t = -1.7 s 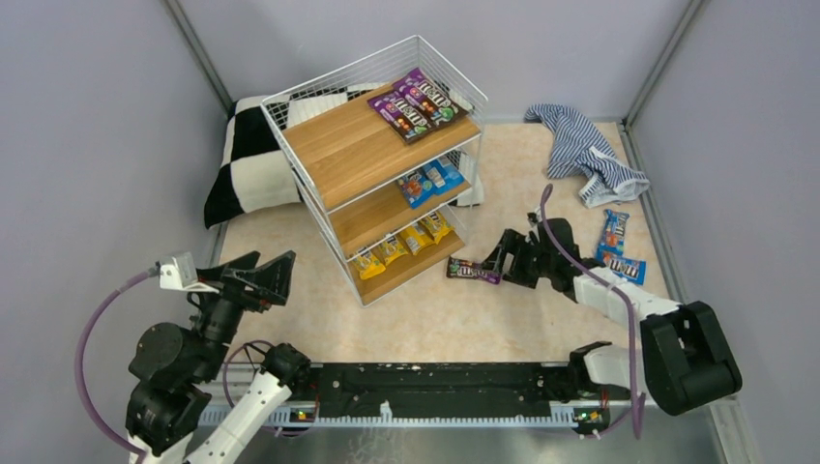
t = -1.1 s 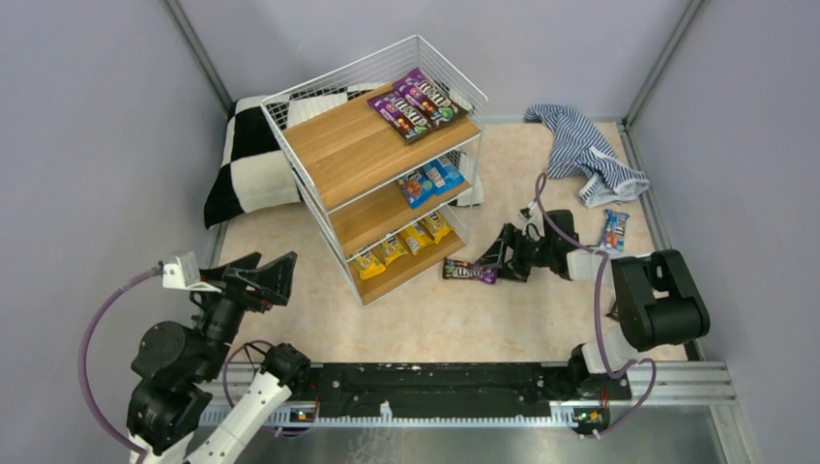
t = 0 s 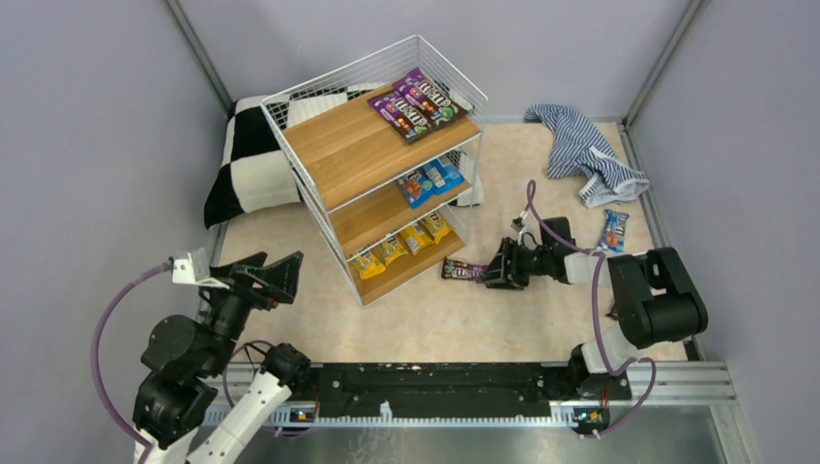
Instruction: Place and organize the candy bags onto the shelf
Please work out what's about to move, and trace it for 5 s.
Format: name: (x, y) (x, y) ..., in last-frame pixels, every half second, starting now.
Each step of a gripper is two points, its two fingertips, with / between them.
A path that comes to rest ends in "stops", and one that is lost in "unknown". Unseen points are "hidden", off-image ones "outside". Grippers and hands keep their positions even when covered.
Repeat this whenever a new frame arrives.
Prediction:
purple M&M's bag: (468, 270) (473, 272) (478, 274) (486, 271) (519, 216) (550, 93) (410, 81) (369, 113) (365, 122) stops
robot's left gripper: (266, 250)/(301, 250) (263, 250)/(298, 250) (265, 250)/(300, 250) (269, 250)/(302, 250) (263, 252)/(296, 254) (261, 252)/(295, 254) (259, 254)/(293, 254) (254, 258)/(288, 258) stops
robot's right gripper: (479, 280)/(487, 285) (482, 268)/(489, 272) (486, 289)/(486, 289) (500, 271)/(500, 271) (527, 225)/(527, 225) (592, 90)/(592, 90) (421, 85)/(421, 85) (365, 124)/(365, 124) (375, 126)/(375, 126) (374, 133)/(376, 138) (380, 138)/(387, 152)

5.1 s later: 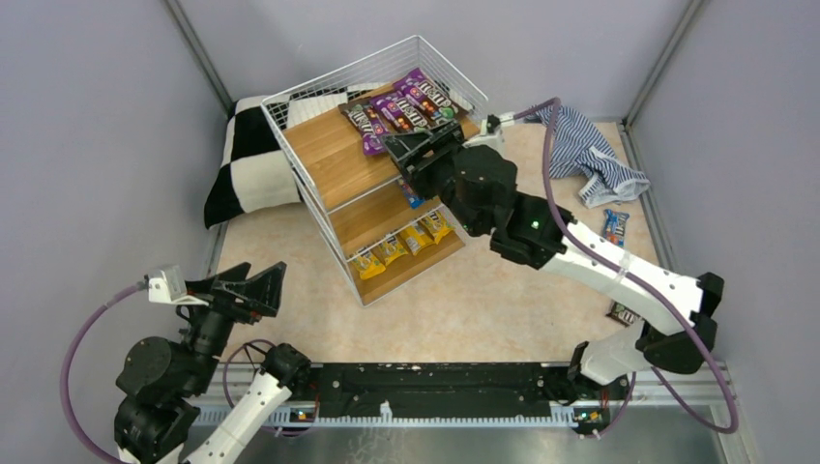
purple M&M's bag: (637, 319) hidden hidden (636, 319) (633, 318) (578, 307) (547, 301) (536, 300) (524, 299) (506, 302) (507, 301)
robot's left gripper: (249, 260)/(283, 260) (253, 260)/(287, 259) (259, 257)/(293, 257) (257, 259)/(291, 259) (257, 259)/(292, 259) (265, 258)/(299, 258) (269, 257)/(302, 257) (266, 259)/(299, 259) (270, 260)/(303, 259) (270, 261)/(303, 260) (278, 261)/(311, 260)
robot's right gripper: (385, 140)/(394, 156) (476, 198)/(505, 205) (565, 248)/(601, 271) (620, 280)/(635, 316) (610, 282)/(624, 318) (554, 270)/(573, 300) (473, 267)/(505, 274) (538, 263)/(562, 287) (503, 281)/(527, 299) (493, 288)/(517, 305) (496, 322)/(515, 341)

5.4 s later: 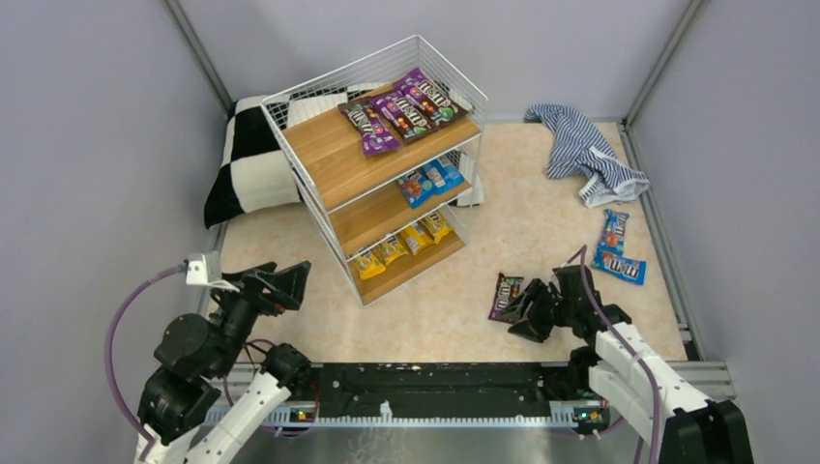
purple M&M's bag: (506, 297) (501, 290) (498, 287) (497, 284) (510, 277) (567, 218) (547, 117) (485, 80) (329, 137) stops
robot's right gripper: (498, 315)/(508, 328) (505, 303)/(513, 316) (506, 297)/(514, 310) (514, 299)/(516, 302) (525, 293)/(525, 293) (569, 219)/(569, 219) (563, 119)/(563, 119) (491, 65)/(491, 65) (326, 125)/(326, 125) (335, 132)/(335, 132) (348, 149)/(348, 149)

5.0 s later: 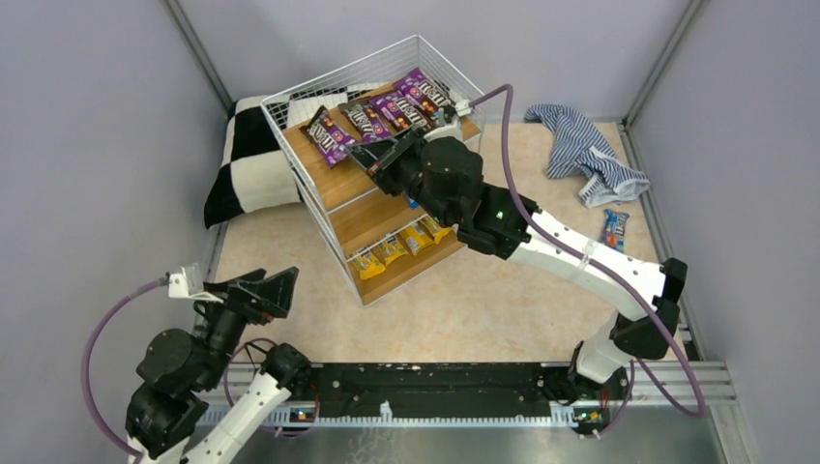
blue M&M's bag: (612, 236) (612, 236) (612, 236) (612, 236) (612, 236) (612, 236) (612, 236) (613, 239) (605, 236) (555, 245) (505, 265)
robot's right gripper: (348, 149)/(348, 149) (351, 150)/(351, 150) (346, 144)/(355, 153) (355, 173)/(373, 181) (506, 237)/(532, 236) (533, 235)/(575, 245) (569, 234)/(603, 250) (591, 204)/(621, 222) (602, 211)/(630, 230) (541, 227)/(559, 234) (487, 259)/(515, 255)

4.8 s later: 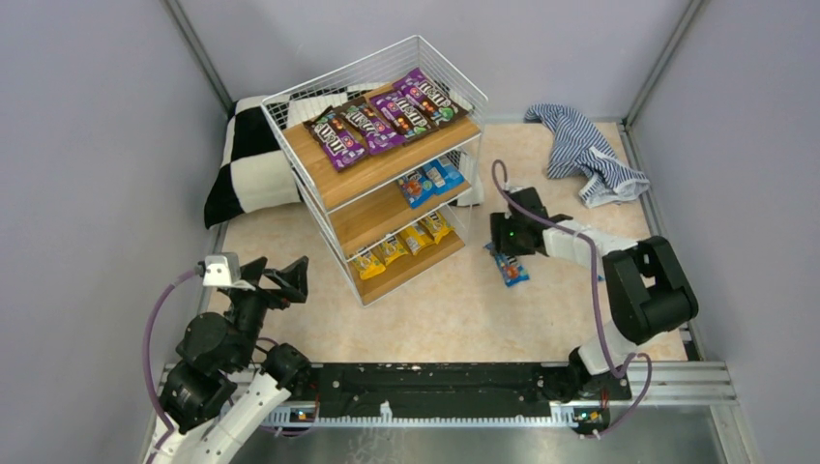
blue M&M's bag: (507, 263) (502, 268) (501, 266) (500, 265) (496, 262) (492, 257) (490, 256) (504, 238) (505, 235) (459, 247) (393, 238)
robot's right gripper: (494, 250)/(512, 250) (495, 244)/(528, 246) (521, 261)/(536, 280) (515, 264)/(524, 282) (510, 267)/(514, 276) (513, 265)/(513, 266) (505, 261)/(507, 265) (508, 260)/(508, 260) (550, 216)/(550, 216) (460, 271)/(460, 271) (405, 243)/(405, 243)

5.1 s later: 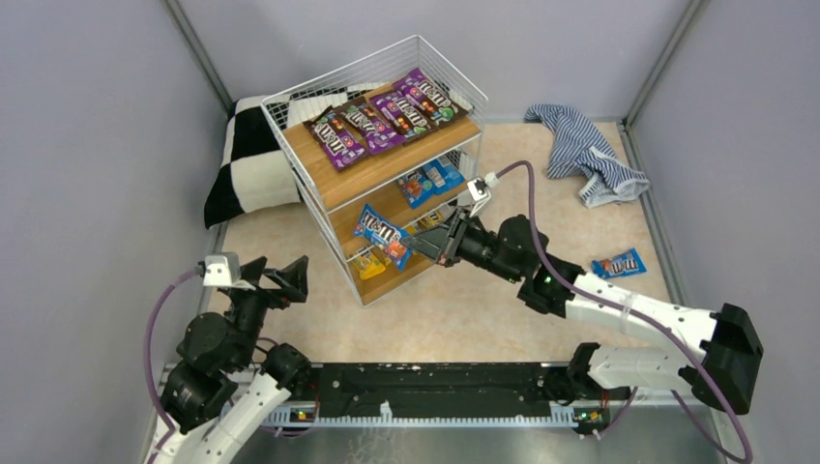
blue M&M's bag: (384, 237) (386, 212) (387, 202) stops
blue M&M's bag: (619, 264) (619, 264) (619, 264) (619, 264) (619, 264) (619, 264) (618, 265) (610, 265) (591, 264) (580, 263) (580, 263)
robot's right gripper: (403, 238)/(403, 238) (395, 207)/(395, 207) (393, 197)/(393, 197) (391, 197)/(393, 197) (395, 200)/(411, 200) (493, 229)/(519, 229) (605, 242)/(617, 269) (614, 249)/(629, 282) (565, 235)/(592, 252) (527, 232)/(559, 240) (606, 230)/(625, 258)

